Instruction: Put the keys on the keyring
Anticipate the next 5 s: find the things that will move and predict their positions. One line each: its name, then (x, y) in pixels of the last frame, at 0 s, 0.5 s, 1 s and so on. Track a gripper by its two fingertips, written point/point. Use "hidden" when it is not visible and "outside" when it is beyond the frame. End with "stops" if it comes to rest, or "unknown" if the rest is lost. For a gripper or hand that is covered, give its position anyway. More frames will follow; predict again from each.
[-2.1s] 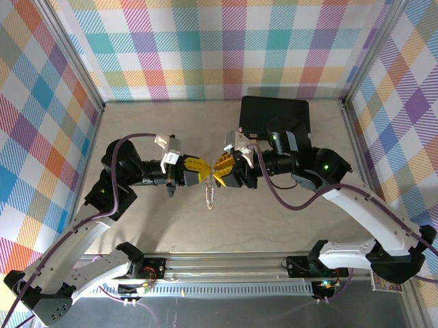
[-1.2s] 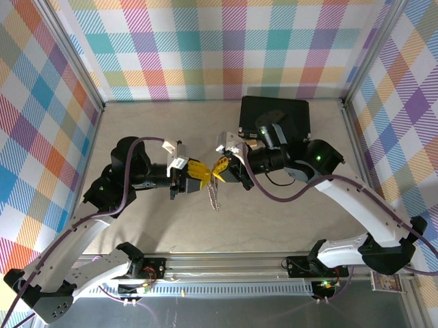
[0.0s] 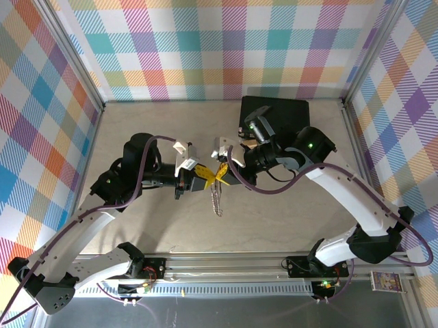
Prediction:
metal keyring plate with rings: (216, 197) (216, 195) (216, 193) (216, 192) (217, 193) (218, 193) (217, 189) (215, 192) (218, 193) (223, 189) (213, 191)

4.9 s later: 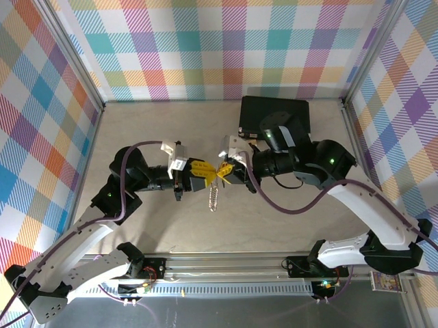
metal keyring plate with rings: (214, 193) (212, 188) (209, 200) (206, 203) (214, 202) (222, 198) (214, 199) (218, 195) (212, 195) stops
key with yellow tag: (223, 178) (222, 182) (222, 184) (223, 186) (222, 190) (221, 189) (220, 187) (220, 187) (220, 186) stops
key with black tag: (223, 183) (220, 186) (222, 188) (221, 189) (220, 193) (220, 192) (219, 191) (219, 191) (219, 189) stops
robot's left gripper: (216, 171)/(216, 175) (214, 177)/(215, 179) (215, 181)/(215, 181) (215, 180)/(215, 180) (214, 179)/(214, 179) (212, 180)/(212, 180) (211, 177)/(211, 181) (212, 181)/(212, 182) (213, 176)/(213, 176) (212, 177)/(212, 177) (210, 173)/(211, 177)
robot's right gripper: (220, 173)/(220, 172) (217, 177)/(217, 177) (218, 180)/(218, 180) (219, 183)/(219, 182) (218, 189)/(217, 181) (215, 185)/(215, 183) (215, 183)/(215, 182) (216, 185)/(216, 184) (218, 182)/(218, 176) (215, 178)/(215, 178) (214, 178)/(214, 178)

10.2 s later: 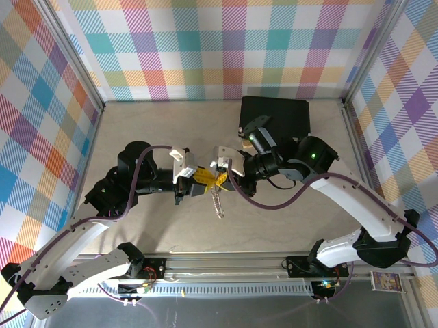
metal keyring plate with rings: (216, 197) (216, 193) (216, 189) (216, 191) (216, 192) (208, 193) (207, 189) (214, 190) (216, 192) (216, 188) (219, 176)
key with yellow tag: (222, 187) (223, 186) (224, 185) (225, 184) (227, 183) (225, 185) (225, 185) (228, 185) (229, 183) (227, 175) (225, 163)
key with black tag: (219, 189) (219, 188) (220, 187) (220, 185) (221, 183) (220, 185) (221, 185) (223, 185) (223, 183) (222, 176) (222, 170)
robot's left gripper: (214, 179)/(215, 182) (215, 181)/(215, 181) (216, 177)/(216, 177) (217, 173)/(217, 174) (217, 172)/(217, 172) (218, 173)/(218, 173) (219, 171)/(219, 172) (218, 174)/(218, 175) (216, 178)/(216, 178) (214, 174)/(215, 175) (207, 168)/(215, 181)
robot's right gripper: (218, 184)/(218, 183) (218, 183)/(218, 183) (220, 181)/(220, 177) (220, 180)/(220, 174) (223, 177)/(223, 176) (219, 180)/(220, 179) (220, 181)/(220, 180) (225, 180)/(225, 179) (226, 176)/(226, 175) (224, 170)/(224, 170) (221, 157)/(221, 156)

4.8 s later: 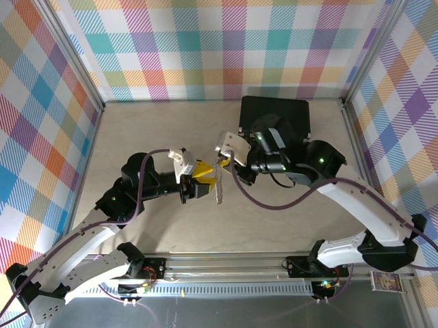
metal keyring plate with rings: (218, 182) (219, 167) (220, 157) (222, 159) (218, 155) (219, 160) (219, 166) (220, 178) (223, 184) (225, 188) (227, 193)
key with yellow tag: (225, 169) (224, 156) (223, 145) (220, 146) (216, 147) (219, 157) (222, 167) (229, 182) (234, 195) (237, 203) (240, 211)
key with black tag: (222, 170) hidden hidden hidden hidden hidden (224, 170) (231, 186) (236, 200) (239, 208) (242, 216)
robot's left gripper: (212, 170)/(216, 180) (198, 164)/(212, 183) (190, 168)/(207, 185) stops
robot's right gripper: (223, 162)/(223, 161) (222, 152)/(222, 151) (224, 140)/(224, 140) (222, 142)/(223, 142) (217, 144)/(217, 144) (218, 154)/(218, 154) (221, 163)/(222, 163) (230, 179)/(230, 179) (235, 193)/(235, 193) (238, 205)/(238, 205) (241, 211)/(241, 211)

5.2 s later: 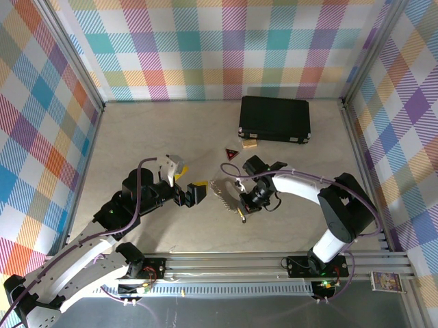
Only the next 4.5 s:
robot's left gripper: (188, 169)/(207, 183) (188, 170)/(207, 183) (187, 171)/(206, 185) (186, 173)/(205, 185) (172, 172)/(195, 180) (149, 172)/(176, 172) (135, 173)/(163, 171) (127, 177)/(154, 173) (124, 181)/(150, 175) (123, 177)/(148, 169)
robot's right gripper: (242, 214)/(242, 214) (243, 218)/(243, 218) (242, 219)/(245, 218) (241, 211)/(248, 209) (245, 201)/(259, 195) (263, 188)/(287, 182) (287, 178)/(313, 178) (301, 181)/(328, 185) (301, 180)/(327, 184) (299, 174)/(325, 177)

